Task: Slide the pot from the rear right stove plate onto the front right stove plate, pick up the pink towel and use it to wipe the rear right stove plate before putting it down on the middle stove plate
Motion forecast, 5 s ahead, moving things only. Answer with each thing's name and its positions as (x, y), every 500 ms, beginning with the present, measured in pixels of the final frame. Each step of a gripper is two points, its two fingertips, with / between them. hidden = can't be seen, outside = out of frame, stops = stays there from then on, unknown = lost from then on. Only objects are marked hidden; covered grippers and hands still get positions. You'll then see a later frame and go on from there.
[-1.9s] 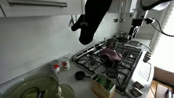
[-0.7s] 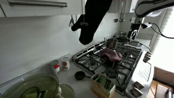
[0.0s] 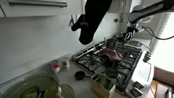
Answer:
steel pot: (112, 43) (112, 43) (112, 43) (112, 43) (112, 43) (112, 43) (114, 43) (116, 44) (117, 44) (120, 44) (124, 45)
gripper: (129, 40)/(124, 42) (129, 40)/(124, 42) (126, 38)/(121, 40) (122, 40)/(117, 40) (121, 41)/(115, 41) (120, 43)/(114, 42) (120, 43)/(118, 43) (122, 43)/(121, 43) (123, 43)/(123, 43) (126, 44)/(126, 44) (131, 45)/(130, 45)

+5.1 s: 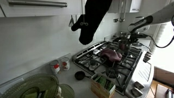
steel pot: (125, 45) (127, 45) stops
gripper: (132, 45)/(131, 45) (135, 45)/(134, 45) (137, 48)/(134, 49) (139, 46)/(133, 47) (136, 39)/(129, 41) (125, 37)/(119, 38) (116, 46)/(111, 46) (116, 46)/(111, 47) (115, 51)/(110, 52) (113, 53)/(111, 54) (111, 50)/(110, 51)

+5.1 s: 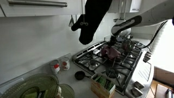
pink towel: (110, 52) (108, 48) (108, 46) (110, 44) (111, 44) (112, 45) (111, 45) (109, 45) stops
gripper: (110, 48)/(109, 49) (107, 42)/(106, 42) (107, 41)/(106, 41) (111, 38)/(110, 38) (112, 40)/(111, 40) (110, 44)/(109, 44) (108, 43)/(108, 43) (109, 41)/(108, 40) (110, 40)/(109, 40) (108, 45)/(107, 44) (107, 42)/(106, 42)

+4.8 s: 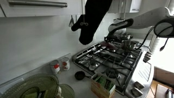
pink towel: (108, 45) (109, 45) (110, 44) (110, 42) (111, 43) (109, 45) (109, 45) (109, 43) (110, 41) (110, 41) (110, 44)
gripper: (107, 44)/(106, 44) (109, 41)/(108, 41) (110, 39)/(110, 39) (113, 37)/(112, 37) (109, 42)/(108, 42) (108, 44)/(107, 44) (109, 43)/(108, 43) (109, 39)/(108, 39) (111, 34)/(110, 34) (111, 38)/(110, 38) (107, 43)/(106, 43)

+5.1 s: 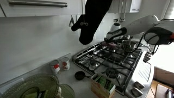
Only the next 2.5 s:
pink towel: (110, 44) (109, 46) (110, 50) (109, 52) stops
gripper: (107, 43)/(106, 43) (108, 44)/(107, 44) (109, 46)/(108, 46) (111, 42)/(106, 41) (120, 33)/(112, 33) (128, 31)/(121, 31)

